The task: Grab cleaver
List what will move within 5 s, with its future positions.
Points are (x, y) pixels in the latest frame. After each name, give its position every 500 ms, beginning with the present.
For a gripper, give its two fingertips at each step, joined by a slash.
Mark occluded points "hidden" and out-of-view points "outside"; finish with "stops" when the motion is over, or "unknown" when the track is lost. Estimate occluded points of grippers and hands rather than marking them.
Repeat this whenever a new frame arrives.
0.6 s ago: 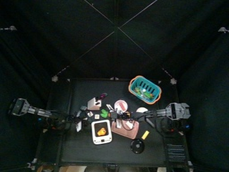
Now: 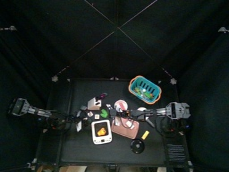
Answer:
right gripper: (109, 117)/(108, 109) (106, 114)/(105, 105) (102, 111)/(101, 102) (99, 108)/(99, 99) (98, 106)/(98, 99) (99, 107)/(99, 99) (100, 107)/(99, 99) (100, 107)/(100, 99) (100, 107)/(100, 99) (100, 106)/(100, 98) (99, 105)/(99, 98)

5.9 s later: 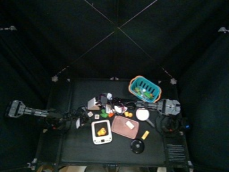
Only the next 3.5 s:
black-handled cleaver: (96, 103) (96, 103) (96, 103) (96, 103) (97, 102) (99, 102) (103, 101) (106, 101)
right gripper: (97, 105)/(97, 98) (96, 104)/(96, 99) (96, 103)/(96, 101) (96, 103)/(96, 101) (97, 102)/(97, 101) (101, 102)/(101, 101) (105, 102)/(106, 101) (108, 102)/(109, 101)

